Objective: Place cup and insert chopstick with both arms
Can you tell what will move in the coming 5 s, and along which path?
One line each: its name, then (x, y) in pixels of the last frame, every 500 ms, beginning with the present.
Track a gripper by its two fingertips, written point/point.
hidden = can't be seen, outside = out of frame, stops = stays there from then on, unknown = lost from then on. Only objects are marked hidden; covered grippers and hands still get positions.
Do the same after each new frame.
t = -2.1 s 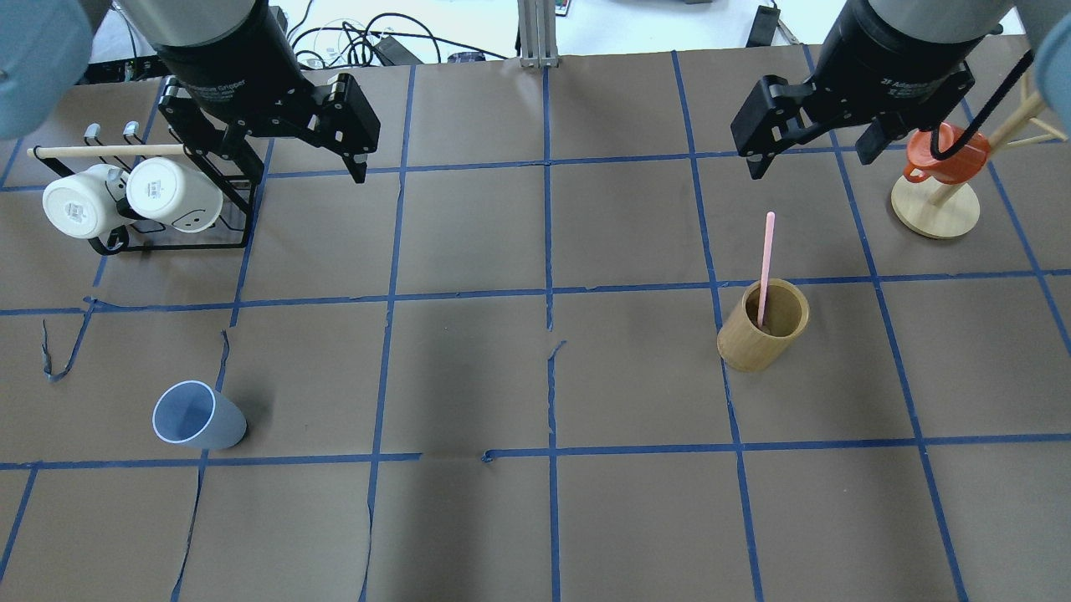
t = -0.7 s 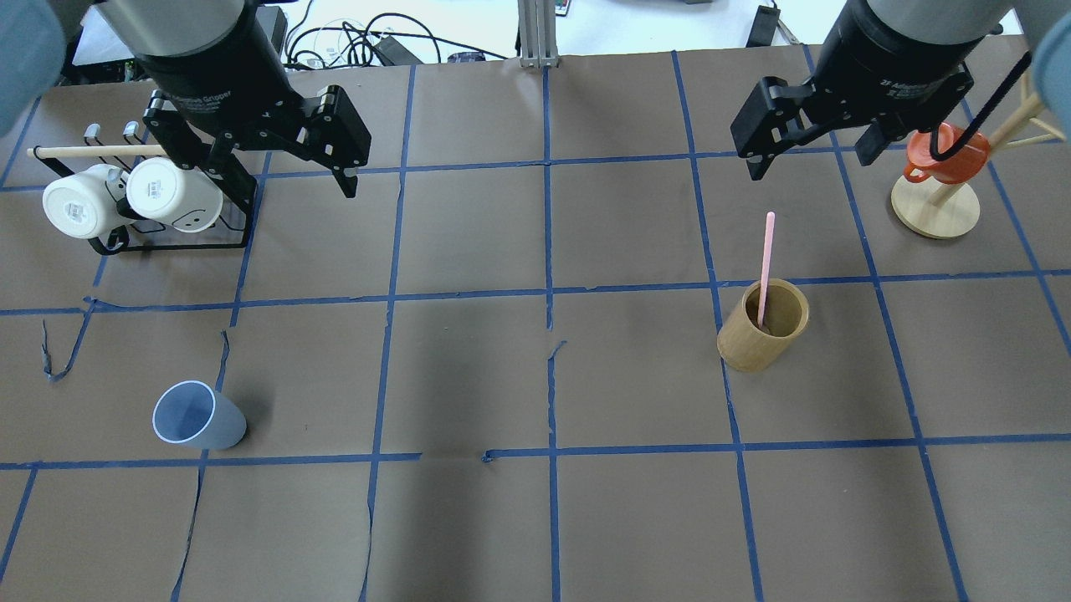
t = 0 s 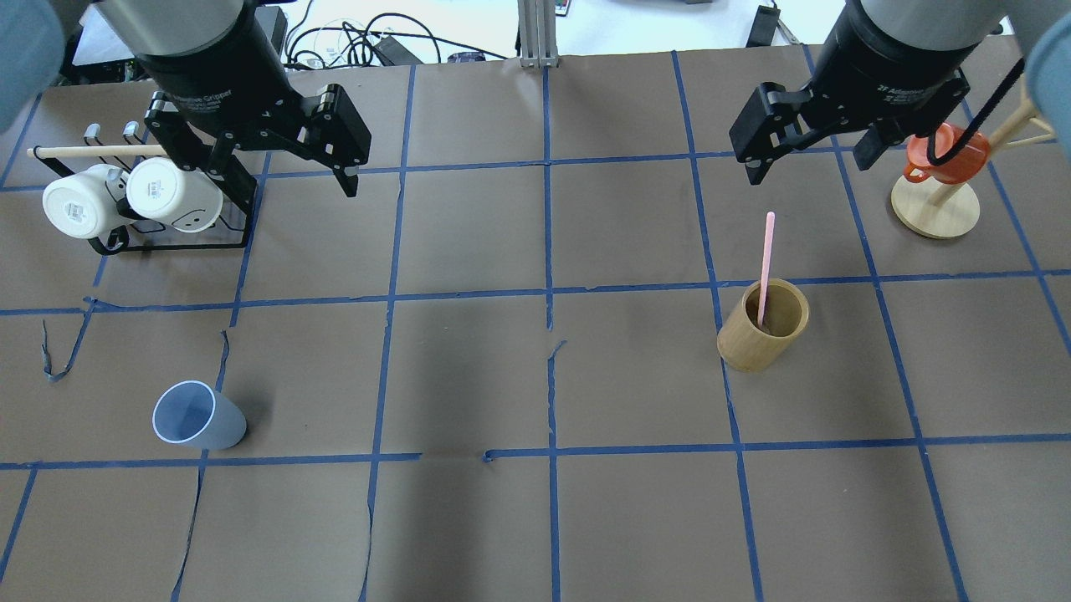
light blue cup: (199, 416) (199, 416) (199, 416) (199, 416) (199, 416) (199, 416) (210, 407) (237, 384) (264, 360) (316, 339) (418, 321)
pink chopstick: (765, 278) (765, 278) (765, 278) (765, 278) (765, 278) (765, 278) (765, 279) (764, 282) (763, 285) (765, 278) (773, 249)
robot's left gripper: (254, 194)/(350, 190) (255, 194)/(350, 190) (252, 197)/(347, 192) (230, 241)/(321, 241) (194, 324)/(266, 328) (202, 382)/(265, 388) (196, 414)/(255, 418) (223, 414)/(228, 414) (233, 372)/(237, 371) (348, 316)/(352, 315) (486, 274)/(489, 272)
robot's right gripper: (755, 175)/(854, 163) (757, 175)/(856, 163) (757, 175)/(856, 163) (742, 182)/(829, 170) (729, 214)/(805, 203) (746, 259)/(819, 253) (743, 241)/(810, 237) (747, 253)/(800, 250) (760, 258)/(781, 257) (767, 256)/(772, 255) (781, 237)/(787, 236)

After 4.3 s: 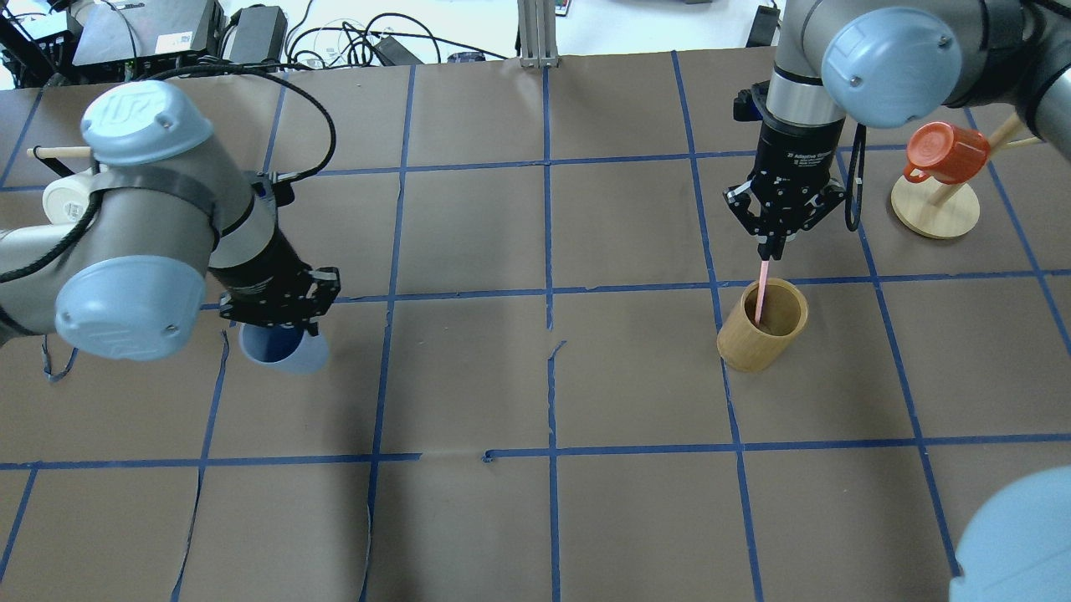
light blue cup: (283, 344) (385, 327) (487, 309) (545, 299) stops
pink chopstick: (763, 288) (770, 258) (778, 229) (785, 196) (776, 181) (739, 173) (674, 191) (604, 211) (568, 225) (554, 261) (553, 268)
robot's left gripper: (305, 330)/(309, 329) (446, 284)/(449, 282) (545, 272)/(548, 271) (563, 283)/(567, 281) (540, 276)/(579, 255) (463, 235)/(535, 214) (340, 237)/(419, 238) (271, 211)/(353, 225) (259, 205)/(341, 218) stops
robot's right gripper: (766, 256)/(772, 256) (773, 248)/(779, 247) (795, 197)/(801, 196) (813, 132)/(820, 132) (809, 122)/(816, 122) (756, 116)/(764, 115) (691, 141)/(698, 140) (612, 164)/(619, 164) (557, 201)/(563, 200) (555, 231)/(561, 230) (552, 239)/(557, 238)

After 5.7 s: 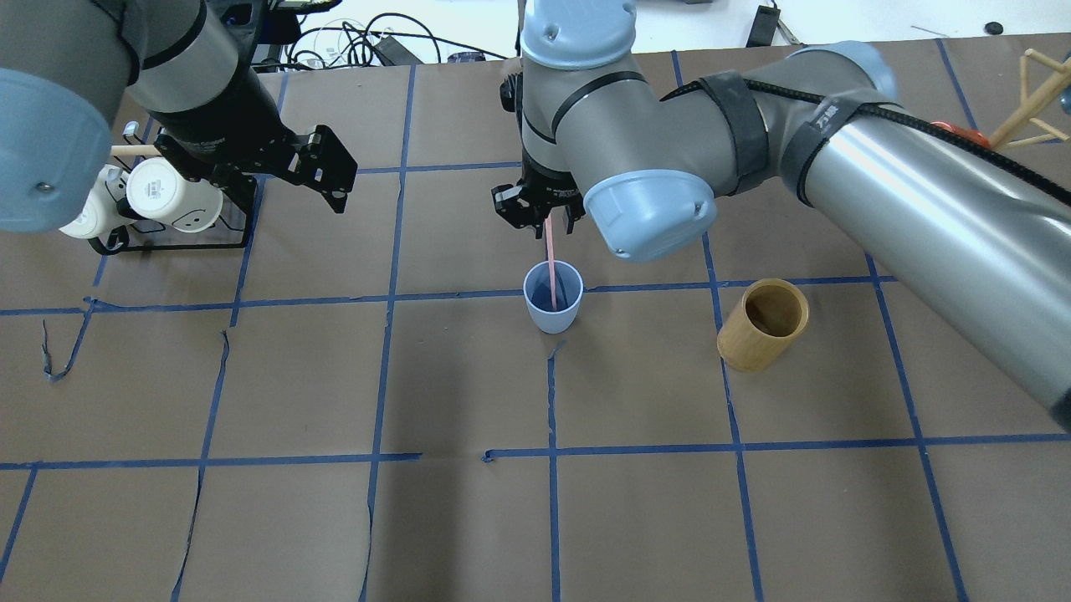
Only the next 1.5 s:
robot's right gripper: (540, 229)/(567, 224) (556, 166)/(627, 159) (686, 172)/(769, 162) (728, 180)/(817, 168)

